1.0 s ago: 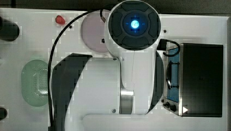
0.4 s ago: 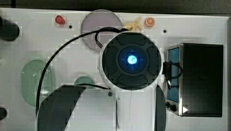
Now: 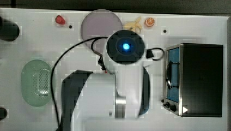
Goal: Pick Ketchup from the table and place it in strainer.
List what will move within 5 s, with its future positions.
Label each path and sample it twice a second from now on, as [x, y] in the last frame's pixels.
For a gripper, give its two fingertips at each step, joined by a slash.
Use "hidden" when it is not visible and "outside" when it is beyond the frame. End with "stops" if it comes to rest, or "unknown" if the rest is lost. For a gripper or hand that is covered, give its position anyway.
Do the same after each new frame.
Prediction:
red ketchup bottle: [109, 68] hidden hidden [109, 68] [109, 68] [109, 67] hidden [76, 80] [67, 79] [53, 78] [43, 78]
gripper: [127, 76]/[108, 67] [124, 77]/[106, 78] [122, 73]/[106, 74] [120, 77]/[105, 79] [118, 79]/[107, 80] [120, 81]/[108, 83] [120, 75]/[106, 76] [91, 71]/[76, 73] [54, 83]/[40, 84] [34, 86]/[19, 86] [45, 90]/[28, 88]

